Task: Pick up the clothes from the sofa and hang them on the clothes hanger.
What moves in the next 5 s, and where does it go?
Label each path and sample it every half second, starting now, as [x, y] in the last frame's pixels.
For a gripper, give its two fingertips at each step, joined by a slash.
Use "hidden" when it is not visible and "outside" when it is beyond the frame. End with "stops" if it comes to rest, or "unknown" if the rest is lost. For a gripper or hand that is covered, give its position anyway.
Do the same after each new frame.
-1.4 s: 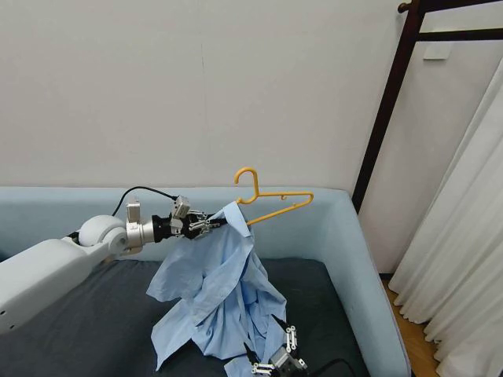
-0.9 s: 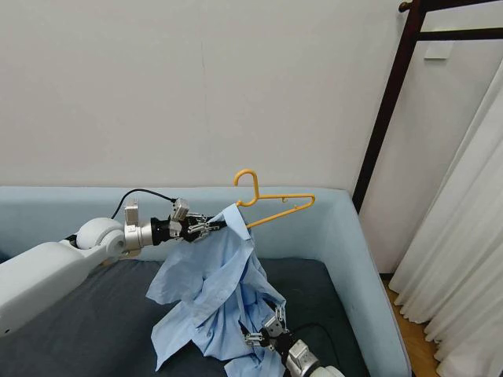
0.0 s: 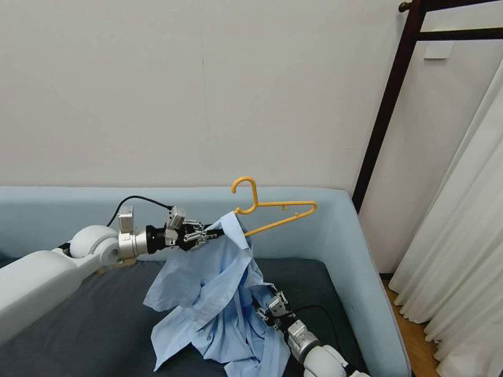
light blue shirt: [219, 302] [215, 302] [212, 302] [208, 302] [209, 302] [209, 303] [215, 301] [221, 299] [226, 294] [232, 280] [249, 263]
orange clothes hanger: [258, 214] [251, 213] [244, 212] [237, 210] [239, 211] [242, 212] [240, 222] [239, 232] [236, 239] [235, 231] [265, 198]
robot's left gripper: [224, 229]/[225, 231] [212, 232]/[213, 234] [203, 231]/[204, 232] [204, 230]/[205, 231] [206, 231]/[207, 233] [209, 232]/[210, 234] [207, 231]/[208, 233] [203, 248]/[204, 250] [198, 249]/[199, 251] [203, 236]/[204, 238] [231, 207]/[231, 209]
robot's right gripper: [267, 288]/[254, 298] [266, 286]/[265, 286] [276, 293]/[276, 293] [266, 293]/[259, 299] [267, 286]/[250, 298] [259, 285]/[254, 288] [264, 284]/[264, 284] [290, 252]/[290, 252] [313, 230]/[313, 230] [309, 207]/[309, 207] [283, 223]/[283, 223]

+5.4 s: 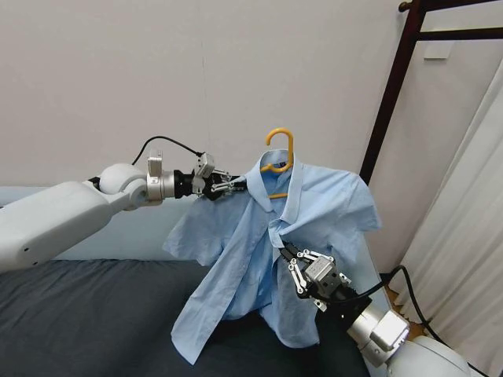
light blue shirt: [269, 247] [278, 221] [280, 217] [281, 212] [287, 220] [297, 237] [306, 253] [314, 255] [321, 253] [329, 252] [353, 248]
orange clothes hanger: [288, 174] [293, 145] [299, 136] [297, 131] [300, 143] [309, 164] [318, 186] [324, 187] [330, 183] [335, 178] [359, 164]
robot's left gripper: [252, 182]/[252, 184] [252, 155]/[252, 157] [256, 144]/[257, 147] [252, 132]/[252, 134] [255, 154]/[255, 156] [271, 180]/[271, 182] [277, 191]/[277, 194] [280, 190]/[279, 193] [276, 186]/[274, 198] [265, 153]/[263, 187] [271, 166]/[292, 196]
robot's right gripper: [277, 242]/[277, 242] [289, 227]/[289, 227] [294, 229]/[293, 230] [311, 234]/[290, 251] [358, 171]/[324, 195] [380, 164]/[355, 192] [368, 189]/[355, 204] [357, 207]/[354, 210] [357, 211]/[354, 214] [362, 199]/[360, 201] [392, 178]/[388, 178]

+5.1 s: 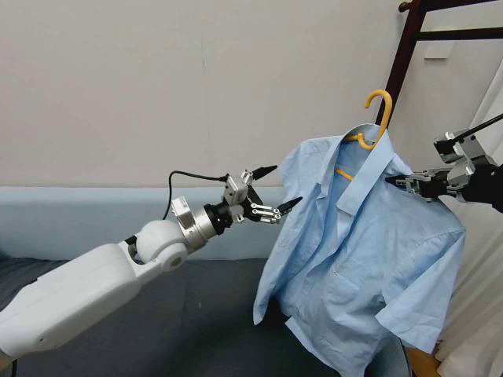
light blue shirt: [359, 247] [364, 246] [367, 246] [372, 243] [384, 236] [395, 228] [413, 212] [417, 245] [406, 259] [395, 229] [384, 198]
orange clothes hanger: [365, 161] [363, 159] [363, 159] [372, 155] [389, 146] [402, 140] [457, 120] [474, 166] [442, 182] [428, 143] [414, 104]
robot's left gripper: [276, 171]/[299, 199] [295, 185]/[319, 206] [317, 199]/[328, 207] [327, 202]/[327, 202] [329, 180]/[330, 180] [324, 185]/[332, 187] [271, 197]/[297, 206] [218, 238]/[248, 244] [215, 253]/[245, 257] [218, 257]/[248, 262] [218, 261]/[248, 266]
robot's right gripper: [394, 178]/[391, 179] [390, 178]/[387, 179] [394, 175]/[391, 176] [394, 177]/[391, 178] [419, 161]/[415, 162] [425, 152]/[422, 152] [484, 135]/[480, 135] [499, 178]/[494, 178] [454, 200]/[451, 200] [438, 164]/[435, 165] [427, 108]/[423, 108]

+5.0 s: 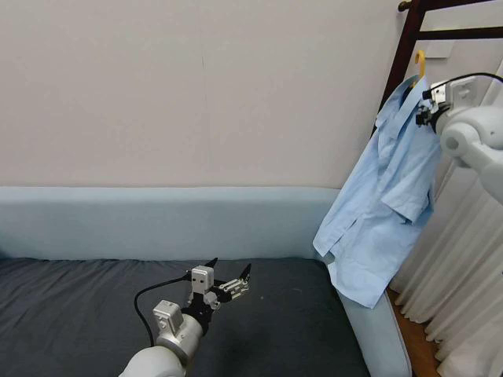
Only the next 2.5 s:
light blue shirt: [384, 198] [388, 170] [387, 166] [388, 168] [384, 172] [380, 174]
orange clothes hanger: [414, 104] [426, 70] [421, 63] [428, 64] [424, 73] [418, 82]
robot's left gripper: [218, 261]/[248, 266] [211, 262]/[242, 267] [209, 260]/[240, 263] [207, 260]/[238, 262] [207, 262]/[238, 266] [208, 263]/[239, 267]
robot's right gripper: [427, 108]/[423, 108] [440, 65]/[437, 65] [428, 72]/[425, 72] [434, 68]/[431, 67] [436, 85]/[430, 84] [431, 63]/[404, 64]

